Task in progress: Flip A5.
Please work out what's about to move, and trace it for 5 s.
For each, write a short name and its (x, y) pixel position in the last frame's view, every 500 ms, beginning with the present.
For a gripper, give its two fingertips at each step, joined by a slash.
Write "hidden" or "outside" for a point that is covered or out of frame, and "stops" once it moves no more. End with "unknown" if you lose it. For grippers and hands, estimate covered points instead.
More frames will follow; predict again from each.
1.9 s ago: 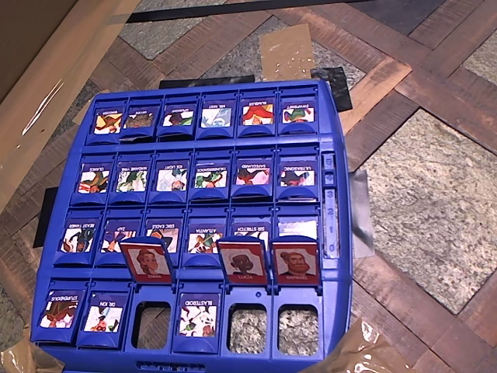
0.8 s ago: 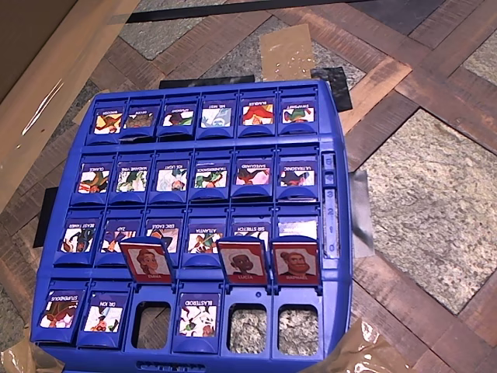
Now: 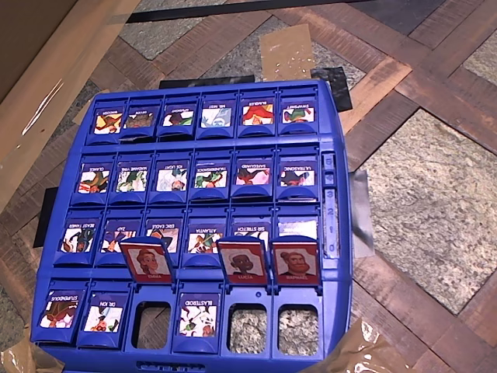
blue flip tile with character card: (296, 263) (296, 263) (296, 263) (296, 263) (296, 263) (296, 263) (296, 263) (296, 263) (296, 263) (297, 319) (299, 323)
red robot gripper: outside outside outside outside outside (146, 79)/(143, 62) (241, 83)/(241, 67) (284, 149)/(284, 135) (285, 224)/(285, 211) (287, 261)/(287, 249) (284, 214)/(284, 202)

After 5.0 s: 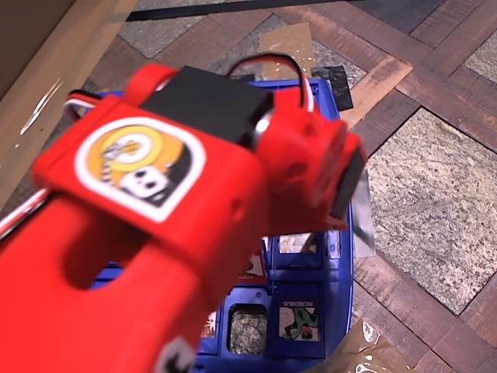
red robot gripper: (284, 214)/(284, 202) (219, 132)/(219, 117) (104, 134)/(101, 118) outside outside outside outside outside outside outside outside

